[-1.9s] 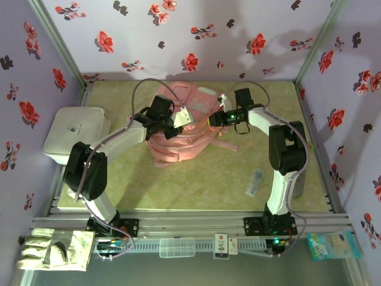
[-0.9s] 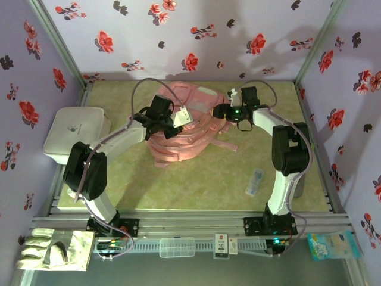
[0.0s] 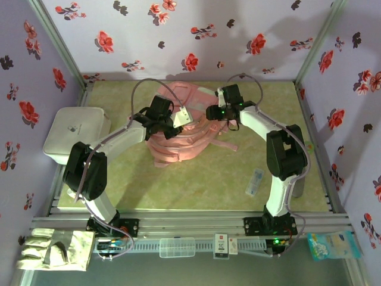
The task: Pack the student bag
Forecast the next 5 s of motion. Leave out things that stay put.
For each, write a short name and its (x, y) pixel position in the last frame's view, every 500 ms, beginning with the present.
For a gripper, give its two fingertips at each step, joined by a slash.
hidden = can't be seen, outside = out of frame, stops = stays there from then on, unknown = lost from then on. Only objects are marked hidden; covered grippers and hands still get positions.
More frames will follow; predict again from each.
robot's left gripper: (181, 125)/(181, 126) (181, 125)/(181, 126) (181, 125)/(181, 126) (181, 125)/(181, 126) (187, 118)/(188, 119) (192, 121)/(193, 121) (196, 124)/(196, 125) (196, 123)/(197, 123) (193, 122)/(193, 122) (192, 120)/(193, 121) (187, 119)/(190, 122)
robot's right gripper: (209, 114)/(219, 114) (204, 116)/(214, 114) (210, 116)/(213, 115) (214, 114)/(214, 114) (208, 120)/(208, 120) (207, 124)/(208, 124) (198, 132)/(198, 132) (210, 122)/(218, 125) (205, 108)/(210, 117) (211, 114)/(217, 125) (201, 109)/(206, 119)

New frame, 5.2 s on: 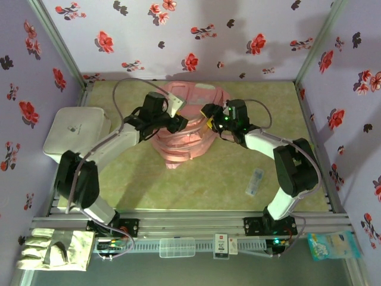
pink backpack: (189, 120) (187, 119) (186, 119) (185, 118) (186, 117) (191, 121) (194, 124) (195, 124) (195, 123) stops
robot's left gripper: (180, 115)/(187, 120) (182, 138)/(188, 139) (182, 138)/(186, 138) (182, 136)/(182, 136) (170, 136)/(170, 136) (197, 138)/(197, 138) (203, 143)/(204, 143) (204, 142)/(205, 142) (198, 142)/(198, 142) (172, 138)/(172, 138) (167, 129)/(167, 129)
robot's right gripper: (201, 110)/(205, 119) (199, 111)/(202, 119) (197, 112)/(200, 119) (199, 114)/(200, 118) (204, 115)/(205, 118) (217, 118)/(219, 128) (223, 126)/(229, 135) (218, 129)/(221, 134) (219, 128)/(219, 128) (224, 125)/(224, 125) (227, 125)/(227, 125)

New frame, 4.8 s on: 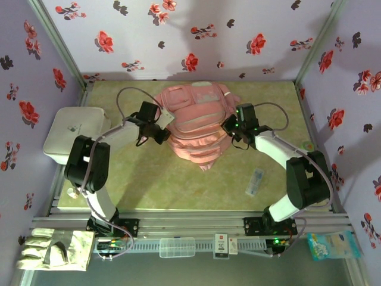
pink backpack: (196, 122) (198, 121) (189, 116) (185, 116) stops
gray glasses case: hidden hidden hidden (298, 180) (298, 180) (298, 180) (298, 180) (290, 171) (275, 151) (273, 147) (273, 148)
green bottle: (304, 152) (304, 152) (304, 152) (304, 152) (304, 152) (304, 152) (304, 151) (305, 148) (306, 144) stops
robot's left gripper: (168, 134)/(168, 134) (165, 122)/(165, 122) (153, 115)/(154, 116) (122, 102)/(141, 106) (117, 106)/(139, 105) (120, 106)/(142, 106) (123, 106)/(144, 106) (123, 105)/(144, 107) (124, 107)/(146, 108) (128, 108)/(149, 110) (131, 111)/(152, 114)
robot's right gripper: (225, 125)/(225, 125) (227, 125)/(227, 125) (213, 123)/(214, 124) (228, 114)/(242, 122) (263, 156)/(280, 166) (284, 165)/(299, 182) (287, 166)/(300, 184) (281, 161)/(294, 178) (260, 141)/(274, 155) (266, 142)/(280, 158) (266, 146)/(278, 162)

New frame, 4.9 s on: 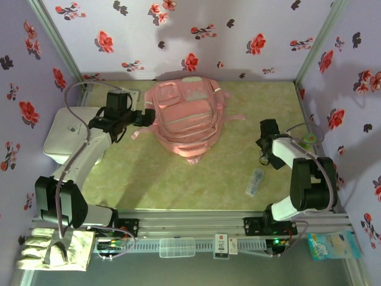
pink backpack: (185, 116) (185, 116) (185, 116) (185, 116) (185, 116) (185, 116) (186, 117) (190, 117) (193, 118) stops
gray glasses case: (273, 148) (271, 147) (270, 147) (269, 146) (268, 145) (266, 144) (261, 142) (233, 133) (207, 125) hidden hidden
robot's left gripper: (130, 110)/(151, 113) (140, 111)/(160, 116) (166, 113)/(183, 123) (185, 121)/(190, 130) (188, 123)/(192, 130) (189, 122)/(192, 131) (190, 120)/(190, 120) (191, 96)/(191, 96) (193, 89)/(193, 89) (193, 85)/(194, 85) (192, 85)/(192, 85)
robot's right gripper: (266, 146)/(279, 162) (265, 149)/(273, 161) (263, 148)/(270, 158) (259, 140)/(266, 150) (255, 138)/(262, 148) (254, 138)/(261, 148) (250, 137)/(258, 147) (221, 127)/(230, 134) (195, 121)/(204, 127) (178, 113)/(186, 118) (187, 114)/(197, 121)

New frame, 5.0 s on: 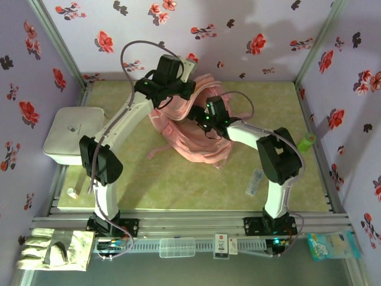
robot's left gripper: (192, 85)/(192, 85) (199, 92)/(199, 92) (195, 99)/(210, 103) (152, 113)/(161, 108) (162, 114)/(168, 108) (165, 110)/(165, 110) (161, 116)/(161, 116) (169, 117)/(169, 117) stops
robot's right gripper: (187, 113)/(196, 121) (219, 117)/(228, 128) (232, 119)/(243, 130) (209, 123)/(221, 132) (206, 123)/(217, 130) (206, 122)/(218, 128) (209, 110)/(222, 115) (192, 122)/(204, 124) (182, 135)/(189, 136) (182, 133)/(187, 134) (183, 132)/(186, 132)

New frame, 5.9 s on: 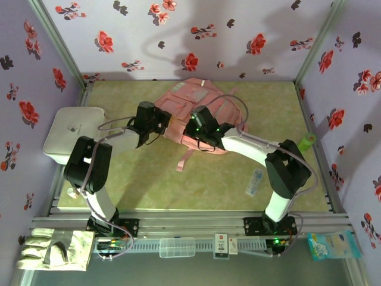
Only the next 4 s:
robot's right gripper: (188, 129)/(189, 129) (200, 139)/(204, 141) (182, 132)/(189, 134) (182, 131)/(187, 132) (186, 129)/(189, 130) (188, 129)/(188, 129) (188, 132)/(188, 132) (203, 143)/(203, 143) (200, 140)/(204, 141)

